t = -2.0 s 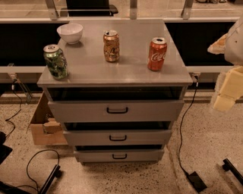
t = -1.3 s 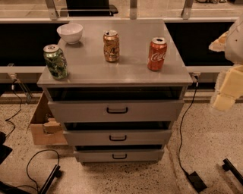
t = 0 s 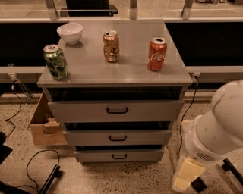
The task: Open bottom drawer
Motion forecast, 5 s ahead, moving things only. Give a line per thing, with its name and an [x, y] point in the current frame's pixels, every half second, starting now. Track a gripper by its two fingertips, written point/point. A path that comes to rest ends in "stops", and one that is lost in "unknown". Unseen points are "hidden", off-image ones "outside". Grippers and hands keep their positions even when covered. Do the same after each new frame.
robot gripper with yellow fingers: [178, 189]/[183, 124] [167, 192]/[171, 134] [164, 192]/[167, 137] [156, 192]/[159, 142] [139, 192]/[142, 152] [129, 192]/[132, 157] [124, 192]/[127, 158] [125, 192]/[128, 158] [126, 192]/[129, 158] [130, 189]/[132, 157] [134, 185]/[135, 156]

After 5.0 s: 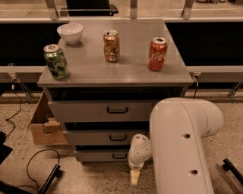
robot gripper with yellow fingers: [134, 185]/[135, 156] [135, 181]/[136, 154] [136, 179]/[136, 153] [135, 180]/[135, 154] [135, 181]/[135, 156] [134, 180]/[135, 155] [133, 177]/[134, 153] [133, 175]/[133, 152] [134, 170]/[134, 151] [135, 163]/[135, 154] [136, 164]/[136, 157]

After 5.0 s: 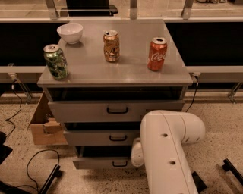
gray bottom drawer with black handle: [119, 158] [119, 160] [119, 161] [119, 160] [119, 160] [119, 162] [119, 167] [119, 170] stops
robot gripper with yellow fingers: [136, 164]/[136, 157] [136, 167]/[136, 159] [136, 173]/[136, 161] [137, 178]/[137, 159] [136, 182]/[136, 158] [133, 188]/[133, 164] [131, 186]/[131, 174] [131, 189]/[131, 182] [130, 192]/[130, 185] [130, 192]/[130, 181] [132, 192]/[132, 178]

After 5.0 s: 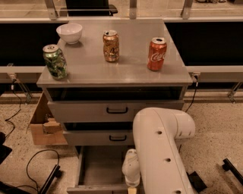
robot gripper with yellow fingers: [132, 192]/[132, 178] [136, 192]/[136, 185] outside outside outside outside outside outside outside outside outside

